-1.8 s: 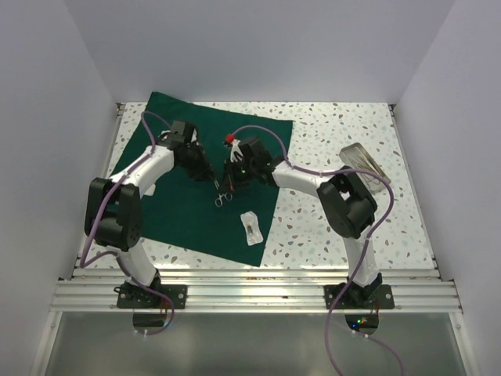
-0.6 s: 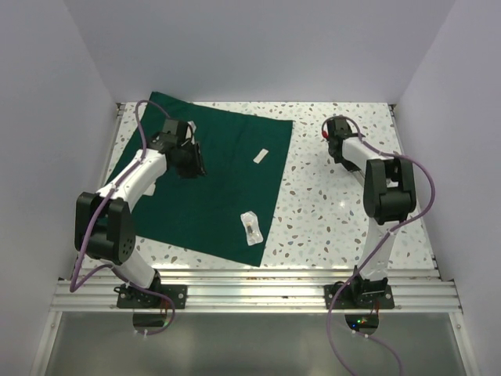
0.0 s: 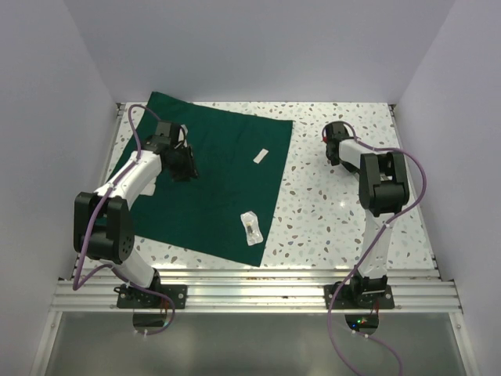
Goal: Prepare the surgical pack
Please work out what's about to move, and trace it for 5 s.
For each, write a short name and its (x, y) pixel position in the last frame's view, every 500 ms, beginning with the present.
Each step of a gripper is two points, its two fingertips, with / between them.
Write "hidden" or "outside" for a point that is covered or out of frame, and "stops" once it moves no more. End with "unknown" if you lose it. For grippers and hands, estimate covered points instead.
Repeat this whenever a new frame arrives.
robot's left gripper: (191, 179)/(198, 177) (191, 180)/(199, 178) (181, 185)/(194, 181) (139, 192)/(150, 184) (134, 195)/(141, 188) (135, 191)/(140, 186) (130, 189)/(136, 184) (132, 190)/(137, 186) (134, 189)/(138, 186) (137, 186)/(137, 186) (140, 174)/(140, 174)
robot's right gripper: (370, 167)/(370, 167) (363, 169)/(371, 163) (337, 150)/(348, 148) (268, 167)/(279, 164) (270, 182)/(281, 179) (272, 185)/(282, 182) (271, 186)/(281, 183) stops

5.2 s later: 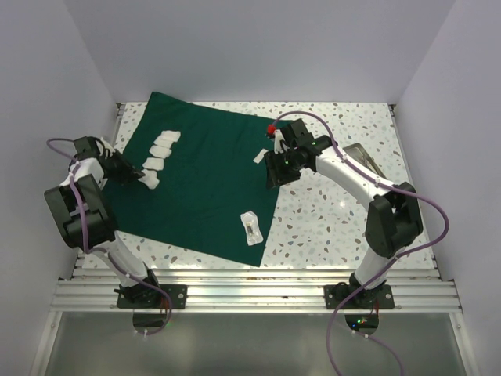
white gauze pad: (149, 181) (147, 176) (148, 176) (147, 176) (148, 177) (147, 177) (147, 177) (147, 177) (148, 177) (152, 172) (154, 166)
white gauze pad: (146, 177) (146, 177) (146, 177) (146, 177) (146, 177) (146, 177) (146, 177) (147, 177) (148, 177) (152, 172) (154, 166)
robot's left gripper: (143, 174)/(143, 174) (144, 167)/(144, 167) (142, 169)/(142, 169) (140, 172)/(140, 172) (141, 176)/(141, 176) (129, 180)/(137, 170) (136, 175)/(143, 166) (140, 175)/(144, 170) (143, 174)/(143, 174) (147, 164)/(147, 164) (150, 156)/(150, 156)

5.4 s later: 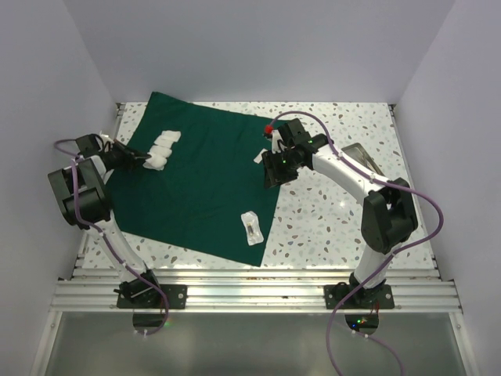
white gauze pad: (155, 161) (156, 164) (154, 164) (153, 164) (153, 164) (153, 164) (158, 166) (167, 163) (215, 181) (230, 191) (236, 195)
white gauze pad: (155, 161) (156, 164) (154, 164) (153, 164) (153, 164) (153, 164) (158, 166) (167, 163) (215, 181) (230, 191) (236, 195)
white gauze pad: (153, 164) (153, 164) (153, 164) (153, 164) (153, 164) (153, 164) (158, 165) (167, 163) (215, 181) (230, 191) (236, 195)
robot's left gripper: (150, 156)/(150, 156) (149, 162)/(149, 162) (148, 163)/(149, 161) (140, 165)/(145, 157) (143, 171)/(148, 163) (145, 167)/(149, 160) (148, 165)/(148, 164) (161, 159)/(161, 159) (215, 178)/(215, 178) (230, 189)/(230, 189) (231, 189)/(231, 189)
robot's right gripper: (266, 186)/(275, 184) (266, 186)/(275, 184) (266, 186)/(275, 184) (266, 186)/(275, 184) (266, 187)/(275, 185) (266, 187)/(275, 185) (266, 187)/(275, 185) (261, 185)/(272, 182) (239, 175)/(251, 169) (235, 183)/(241, 174) (234, 197)/(236, 190)

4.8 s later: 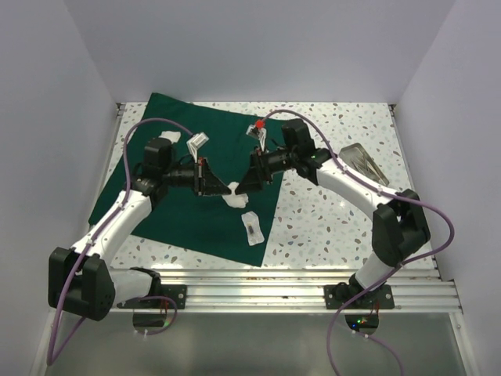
white gauze pad: (235, 196) (236, 194) (237, 185) (238, 186) (239, 188) (239, 188) (241, 187) hidden hidden hidden hidden
white gauze pad: (235, 196) (236, 194) (237, 185) (238, 186) (239, 188) (239, 188) (241, 187) hidden hidden hidden hidden
white gauze pad: (235, 196) (236, 194) (237, 185) (238, 186) (239, 188) (239, 188) (241, 187) hidden hidden hidden hidden
robot's left gripper: (231, 191)/(231, 191) (232, 189)/(232, 189) (235, 181)/(235, 181) (235, 181)/(235, 181) (235, 184)/(235, 184) (235, 183)/(235, 183) (234, 180)/(235, 181) (202, 168)/(211, 165) (202, 174)/(211, 169) stops
robot's right gripper: (236, 192)/(239, 184) (234, 197)/(236, 193) (235, 200)/(237, 196) (236, 201)/(237, 198) (233, 195)/(237, 188) (235, 192)/(237, 190) (238, 189)/(238, 189) (310, 141)/(310, 141) (353, 138)/(353, 138) (350, 145)/(350, 145) (351, 148)/(351, 148)

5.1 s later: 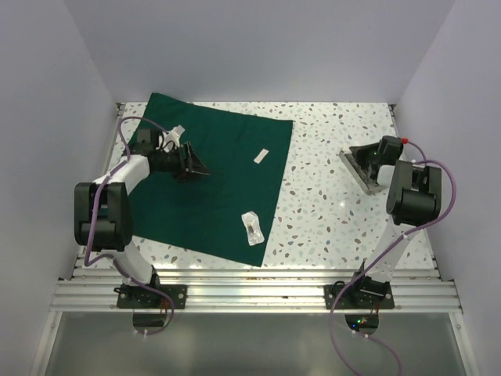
white gauze pad: hidden hidden hidden hidden hidden (160, 152) (161, 152) (162, 151) (166, 144) (170, 137) (174, 132)
robot's left gripper: (202, 177)/(209, 172) (201, 176)/(209, 171) (201, 176)/(209, 171) (201, 177)/(209, 172) (196, 177)/(205, 172) (157, 168)/(167, 157) (148, 157)/(154, 149) (151, 154)/(155, 148) (153, 149)/(153, 149) (152, 127)/(152, 127) (170, 128)/(170, 128)
robot's right gripper: (351, 149)/(351, 149) (353, 150)/(353, 150) (352, 155)/(352, 156) (351, 152)/(355, 161) (355, 151)/(361, 162) (307, 155)/(318, 161) (293, 178)/(305, 183) (289, 180)/(299, 184) stops

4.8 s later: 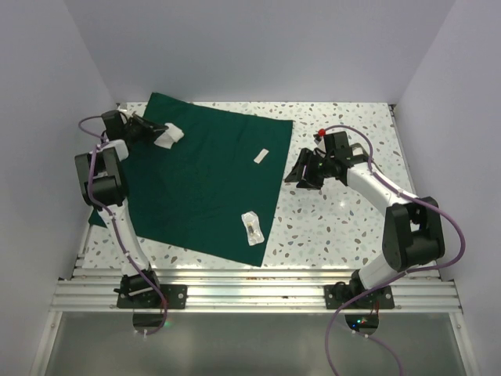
robot's left gripper: (167, 127)/(167, 127) (169, 125)/(169, 125) (165, 126)/(165, 126) (166, 130)/(166, 130) (167, 133)/(167, 133) (164, 133)/(164, 133) (164, 136)/(165, 130) (163, 136)/(164, 130) stops

